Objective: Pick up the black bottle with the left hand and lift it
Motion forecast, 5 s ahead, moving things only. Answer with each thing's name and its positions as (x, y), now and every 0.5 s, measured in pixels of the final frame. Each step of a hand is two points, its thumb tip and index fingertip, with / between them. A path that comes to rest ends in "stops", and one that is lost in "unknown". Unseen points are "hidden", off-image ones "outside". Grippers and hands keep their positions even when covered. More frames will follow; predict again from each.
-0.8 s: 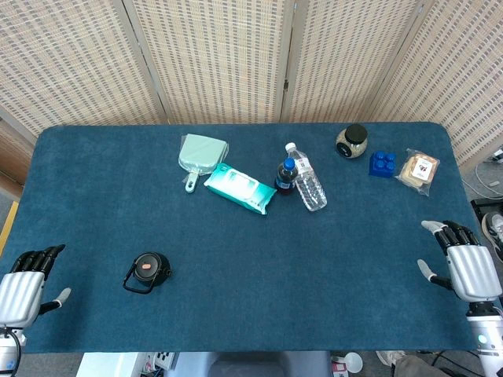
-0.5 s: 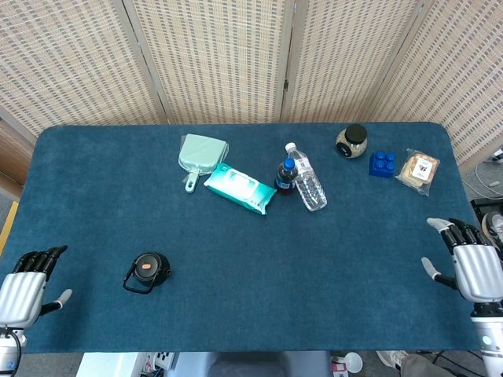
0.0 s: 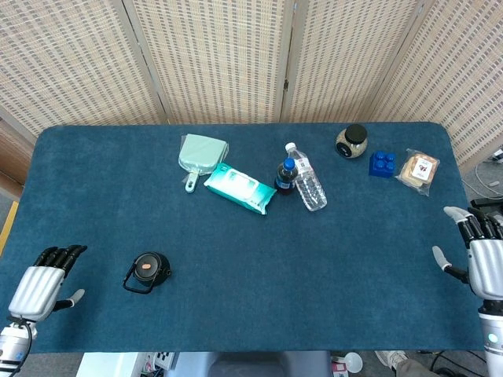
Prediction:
black kettle-shaped bottle with handle: (150, 270) (150, 270) (150, 270) (153, 266) (161, 255) stops
left robot hand: (83, 291)/(86, 247) (105, 296)/(117, 250) (124, 295)/(141, 251) (130, 286)/(148, 243) (136, 270)/(152, 229) (129, 278)/(144, 244) (135, 291)/(150, 258) (138, 293)/(153, 262) (141, 293)/(155, 265) (144, 294)/(157, 266) (147, 296)/(160, 268)
right robot hand: (435, 247)/(445, 209) (436, 250)/(446, 210) (439, 252)/(450, 213) (444, 254)/(457, 215) (446, 254)/(459, 215) (457, 244)/(471, 205) (455, 244)/(472, 203) (456, 246)/(473, 204) (457, 248)/(475, 206) stops

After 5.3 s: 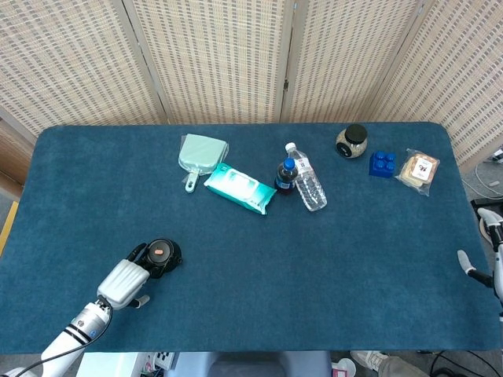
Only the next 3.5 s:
black kettle-shaped bottle with handle: (162, 256) (162, 258) (163, 263) (166, 264) (164, 270) (153, 255) (143, 252) (141, 252)
left robot hand: (149, 298)/(161, 269) (149, 301)/(162, 272) (155, 301)/(164, 276) (164, 295)/(167, 269) (180, 277)/(171, 265) (166, 252)/(154, 248) (151, 242)/(142, 243) (147, 242)/(140, 243)

